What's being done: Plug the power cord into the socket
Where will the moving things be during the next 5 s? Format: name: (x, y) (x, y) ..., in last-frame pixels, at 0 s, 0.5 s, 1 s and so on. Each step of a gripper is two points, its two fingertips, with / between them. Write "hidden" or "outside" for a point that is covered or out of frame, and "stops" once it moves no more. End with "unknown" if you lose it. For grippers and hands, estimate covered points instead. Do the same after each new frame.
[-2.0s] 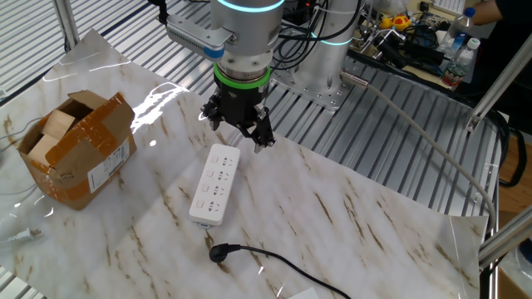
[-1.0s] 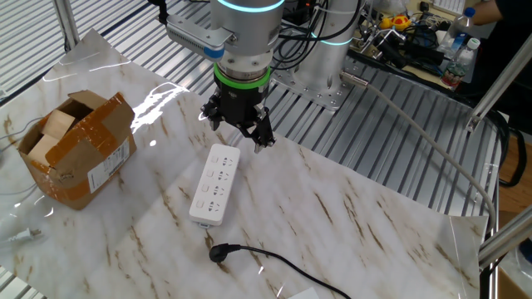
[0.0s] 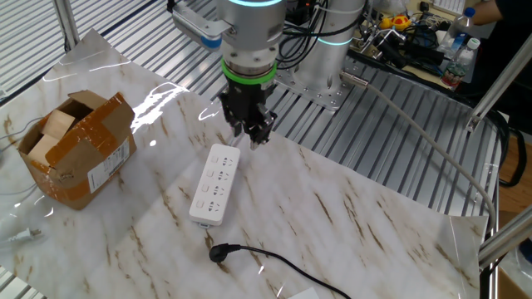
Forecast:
gripper: (255, 146)/(239, 134) (253, 150)/(252, 149) (252, 158)/(252, 158) (247, 170)/(247, 170) (248, 170)/(248, 170) (248, 171)/(248, 171) (248, 171)/(248, 171) (241, 193)/(241, 193) (233, 217)/(233, 217) (233, 222)/(232, 217) (232, 235)/(230, 218)

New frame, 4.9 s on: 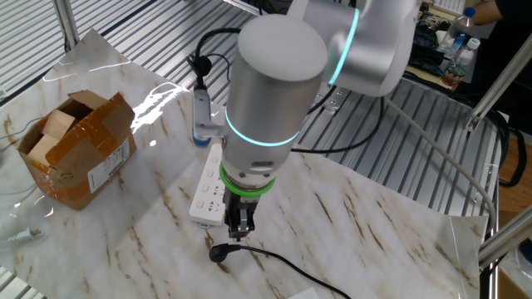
gripper: (232, 234)/(231, 216) (229, 241)/(228, 223) (226, 244)/(225, 226) (225, 245)/(225, 226) (225, 243)/(224, 232) (226, 246)/(225, 228) (226, 247)/(226, 229) (225, 251)/(225, 233) (225, 254)/(225, 235) stops

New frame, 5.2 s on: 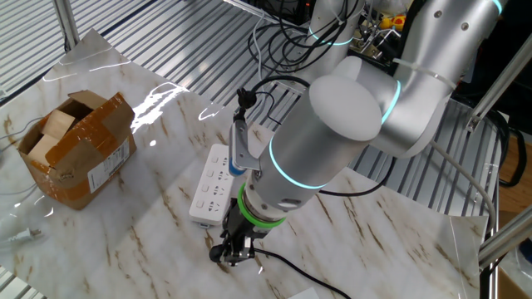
black power cord plug: (222, 252) (222, 252) (222, 251) (222, 251) (222, 249) (223, 240) (224, 228) (224, 212) (224, 202) (223, 197) (221, 195)
gripper: (223, 257)/(223, 238) (223, 256)/(222, 238) (221, 257)/(221, 239) (222, 252)/(222, 242) (223, 249)/(222, 241) (223, 242)/(222, 234) (223, 231)/(222, 223) (224, 212)/(224, 204) (226, 199)/(226, 192) (220, 197)/(222, 190) (222, 190)/(224, 183)

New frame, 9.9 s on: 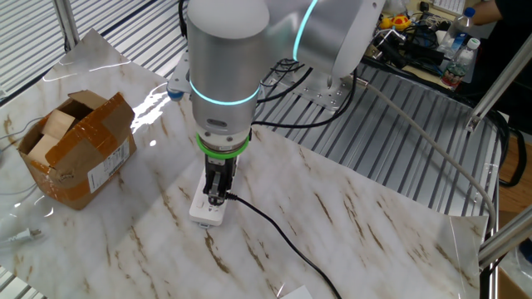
black power cord plug: (218, 198) (219, 199) (219, 199) (219, 200) (219, 201) (219, 203) (219, 203) (220, 203) (220, 206) stops
gripper: (219, 197)/(221, 190) (219, 198)/(221, 191) (218, 199)/(220, 192) (218, 199)/(220, 192) (219, 201)/(220, 194) (219, 202)/(221, 195) (219, 203)/(221, 196) (221, 204)/(222, 197) (221, 205)/(222, 198) stops

